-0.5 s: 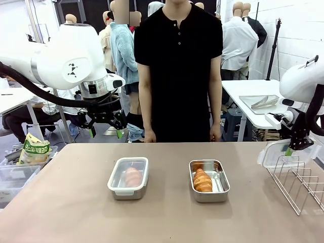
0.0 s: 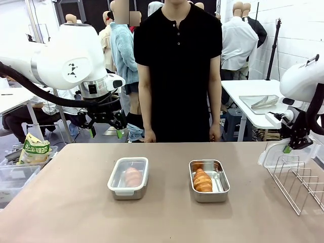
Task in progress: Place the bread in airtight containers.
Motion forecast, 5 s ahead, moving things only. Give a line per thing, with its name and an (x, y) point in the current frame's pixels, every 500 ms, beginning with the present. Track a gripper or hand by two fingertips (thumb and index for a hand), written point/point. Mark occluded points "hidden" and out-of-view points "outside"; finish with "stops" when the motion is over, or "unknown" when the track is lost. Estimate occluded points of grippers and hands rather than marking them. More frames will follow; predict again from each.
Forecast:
clear plastic lid with white rim: (289, 153) (290, 147) (291, 140) (272, 123) (248, 103) (224, 83) (218, 77) (216, 75) (215, 72) stops
hand on the left: (154, 144)/(151, 149) (154, 144)/(151, 149) (154, 144)/(151, 149) (154, 144)/(151, 149) (154, 144)/(151, 150) (154, 144)/(151, 150) (165, 128)/(166, 137) (180, 108)/(184, 122) (194, 87)/(202, 106) (200, 84)/(205, 88) (200, 84)/(206, 86)
hand on the right: (211, 141)/(214, 145) (211, 141)/(214, 145) (211, 141)/(214, 145) (211, 141)/(214, 145) (211, 141)/(214, 145) (211, 141)/(215, 145) (214, 121)/(220, 125) (217, 95)/(228, 99) (221, 69)/(235, 73) (218, 64)/(227, 71) (219, 64)/(228, 71)
robot's right gripper: (285, 152)/(286, 153) (286, 146)/(287, 148) (289, 137)/(290, 138) (288, 128)/(289, 129) (262, 99)/(264, 100) (226, 79)/(227, 80) (218, 71)/(219, 73) stops

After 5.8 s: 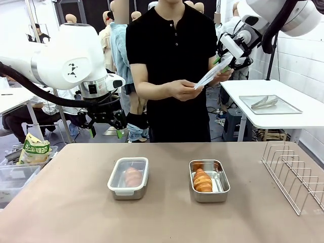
clear plastic lid with white rim: (214, 72) (212, 73) (210, 75) (208, 86) (201, 134) (205, 155) (209, 175) stops
hand on the left: (197, 85)/(204, 88) (196, 86)/(202, 88) (194, 89)/(200, 91) (190, 98)/(194, 102) (183, 132)/(181, 144) (189, 154)/(184, 165) (194, 177)/(188, 185) (203, 181)/(200, 192) (193, 164)/(194, 172) (162, 133)/(161, 137) (157, 138)/(155, 143)
hand on the right: (219, 65)/(228, 71) (218, 65)/(228, 68) (214, 66)/(226, 69) (210, 79)/(221, 83) (216, 129)/(224, 136) (219, 149)/(226, 155) (222, 170)/(228, 175) (209, 158)/(215, 168) (207, 151)/(210, 156) (207, 138)/(210, 142) (208, 140)/(211, 144)
robot's right gripper: (215, 64)/(222, 72) (214, 63)/(230, 79) stops

